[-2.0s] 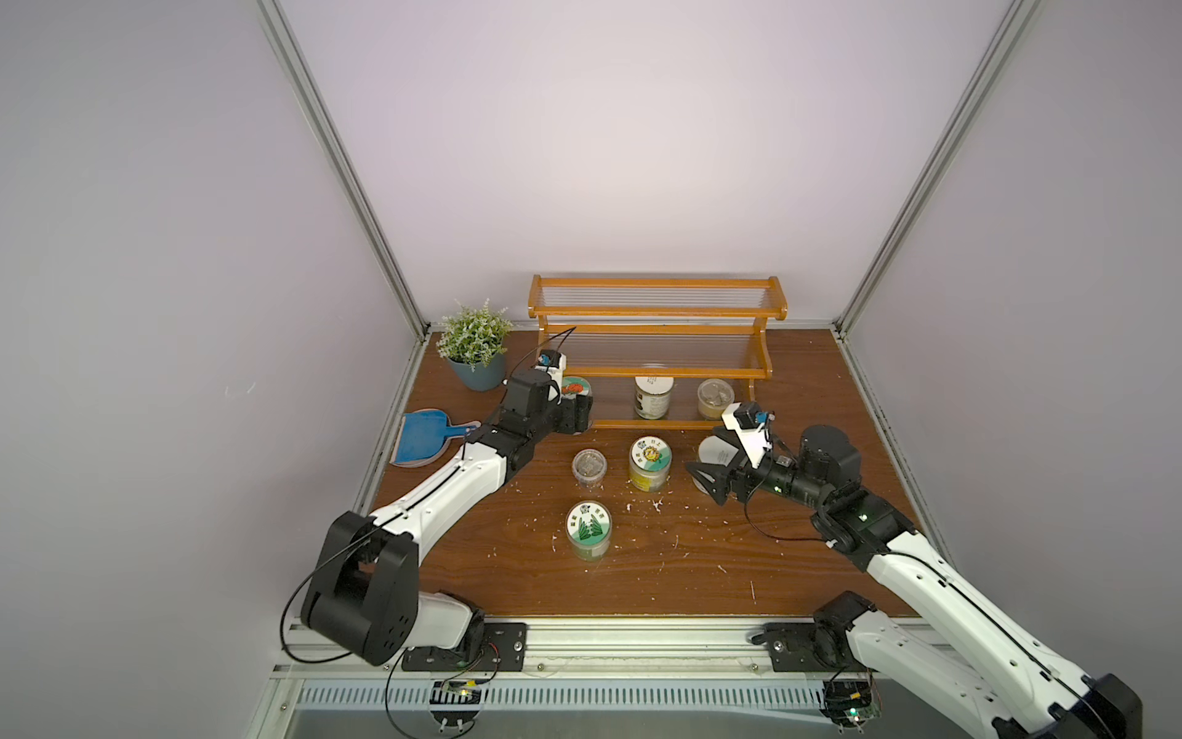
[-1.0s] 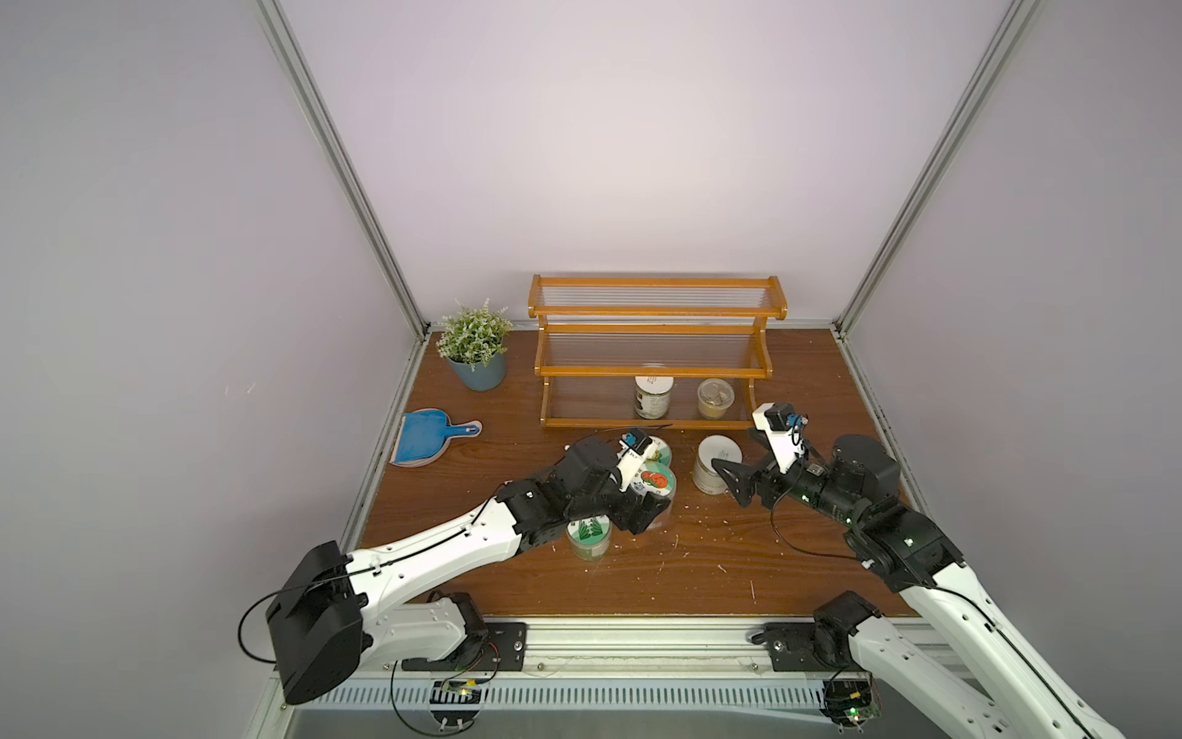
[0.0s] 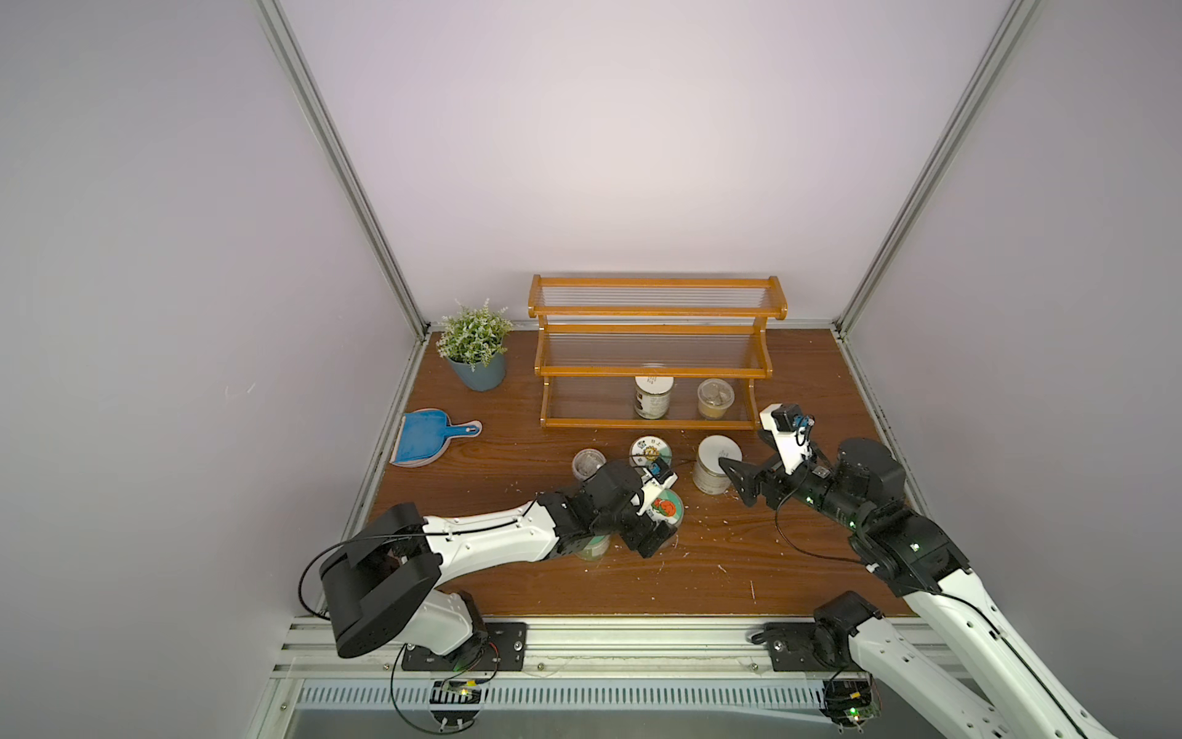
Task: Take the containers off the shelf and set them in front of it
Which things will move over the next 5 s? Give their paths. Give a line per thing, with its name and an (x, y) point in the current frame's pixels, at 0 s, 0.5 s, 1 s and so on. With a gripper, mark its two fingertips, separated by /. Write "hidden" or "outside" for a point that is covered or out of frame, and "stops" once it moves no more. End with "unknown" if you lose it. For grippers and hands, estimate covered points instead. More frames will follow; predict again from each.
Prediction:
robot's left gripper: (648, 497)/(676, 531) (650, 497)/(676, 530) (647, 502)/(672, 534) (649, 497)/(675, 531) (617, 459)/(652, 489) (581, 438)/(621, 457) stops
robot's right gripper: (720, 459)/(756, 432) (719, 458)/(756, 432) (718, 460)/(753, 434) (717, 460)/(753, 434) (704, 457)/(736, 434) (661, 438)/(694, 421) (641, 400)/(675, 388) (635, 388)/(670, 379) (636, 384)/(669, 375) (637, 391)/(669, 380) (637, 399)/(669, 387)

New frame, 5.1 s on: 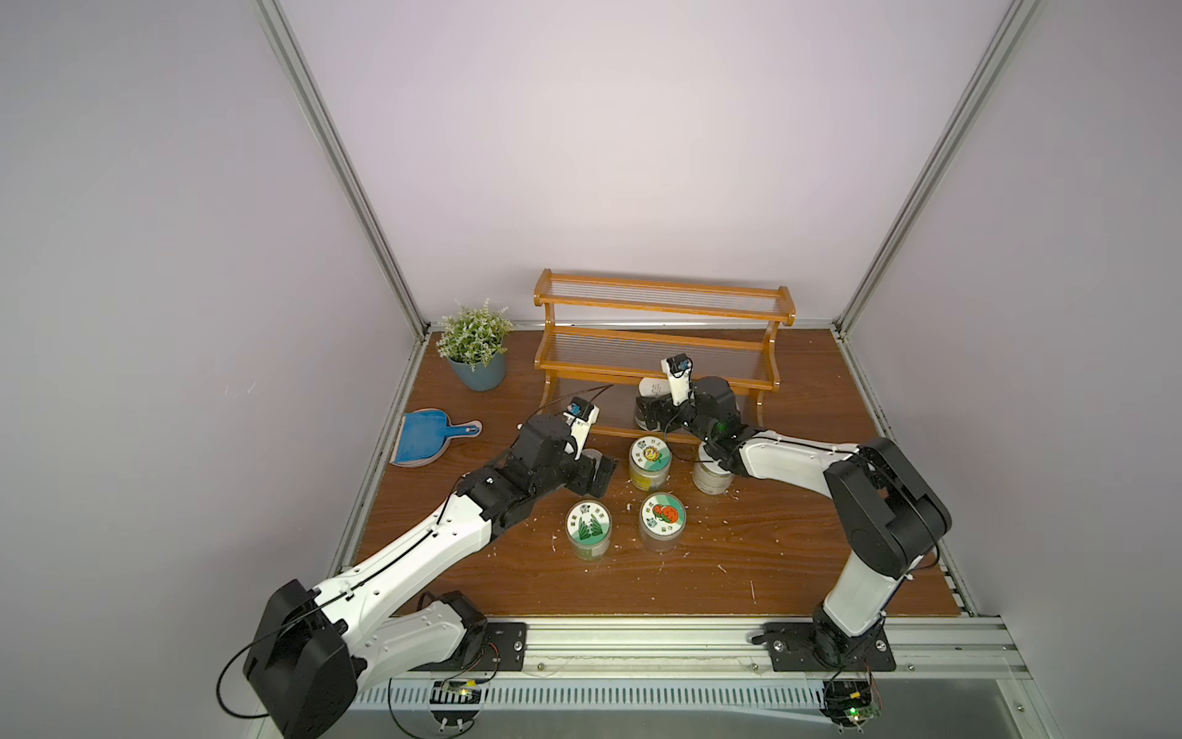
white tin can: (654, 401) (655, 403) (658, 404) (659, 405) (659, 406) (659, 406) (664, 408) (671, 410) (685, 416) (702, 447) (718, 504)
robot's right gripper: (637, 400)/(669, 387) (640, 400)/(672, 387) (644, 399)/(676, 386) (644, 402)/(678, 387) (645, 403)/(676, 389) (646, 404)/(678, 390) (650, 408)/(682, 393) (657, 417)/(689, 401) (666, 415)/(700, 396) (686, 452)/(716, 428) (708, 506)/(740, 488)

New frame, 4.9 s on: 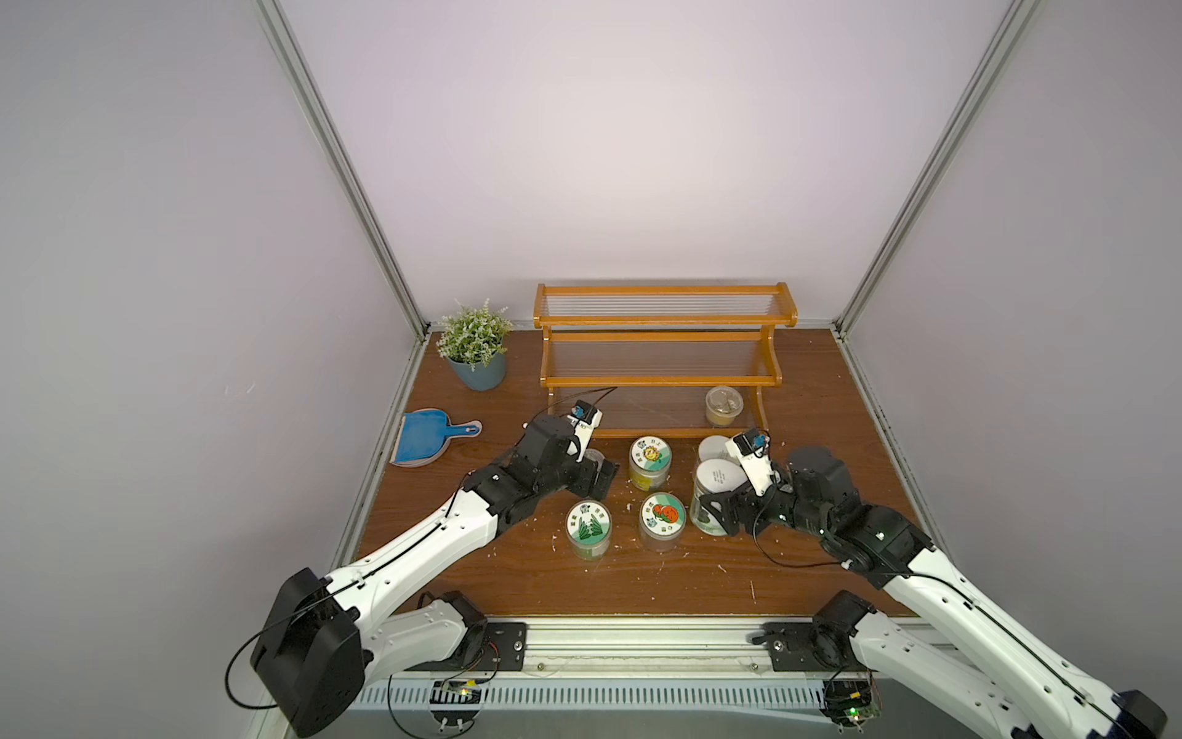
white tin can: (717, 497) (720, 523) (722, 524) (723, 525) (724, 526) stops
robot's right gripper: (702, 498)/(733, 477) (705, 519)/(741, 506) (705, 521)/(743, 511) (707, 525)/(750, 514) (707, 527)/(748, 515) (704, 534)/(745, 521) (709, 531)/(754, 520) (713, 509)/(760, 499) (728, 446)/(773, 443) (709, 411)/(749, 407) (707, 404)/(746, 400)

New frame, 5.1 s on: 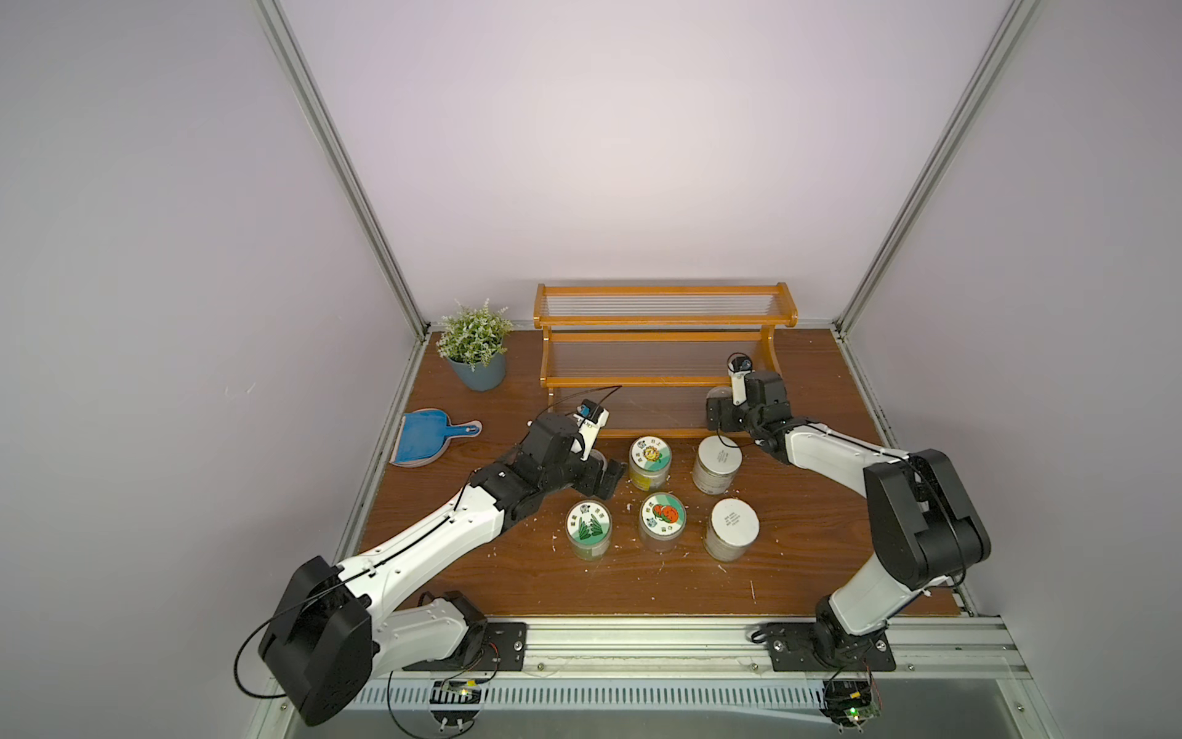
clear plastic tub with beige contents: (724, 405) (722, 405) (723, 405) (727, 405) (731, 406) (735, 406) (704, 436) (646, 534) (620, 570) (602, 585) (596, 584)
robot's left gripper: (588, 447)/(626, 465) (587, 447)/(626, 466) (587, 447)/(626, 466) (587, 447)/(625, 465) (587, 447)/(625, 465) (587, 447)/(625, 466) (581, 445)/(620, 462) (568, 442)/(609, 459) (559, 444)/(601, 460) stops
robot's right gripper: (707, 405)/(746, 401) (706, 402)/(744, 398) (708, 398)/(743, 394) (711, 396)/(745, 390) (717, 400)/(751, 392) (719, 405)/(752, 395) (685, 442)/(713, 420) (635, 553)/(647, 512) (611, 605)/(617, 560) (598, 609)/(602, 564) (591, 609)/(595, 558)

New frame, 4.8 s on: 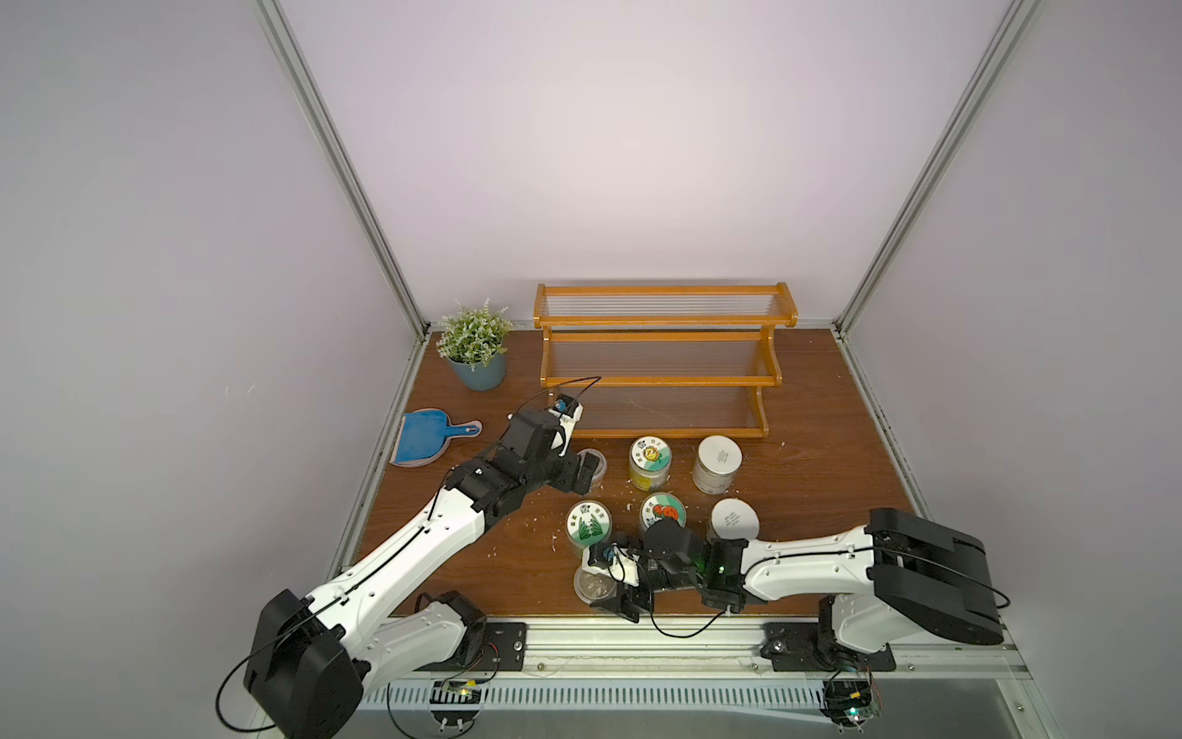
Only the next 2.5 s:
robot's left gripper: (556, 443)/(598, 459) (555, 443)/(597, 459) (555, 442)/(597, 458) (555, 442)/(597, 458) (521, 429)/(566, 436) (481, 448)/(525, 440)
robot's right gripper: (593, 607)/(596, 560) (591, 610)/(595, 559) (589, 613)/(592, 562) (596, 617)/(600, 559) (659, 505)/(683, 462) (769, 436)/(814, 439)

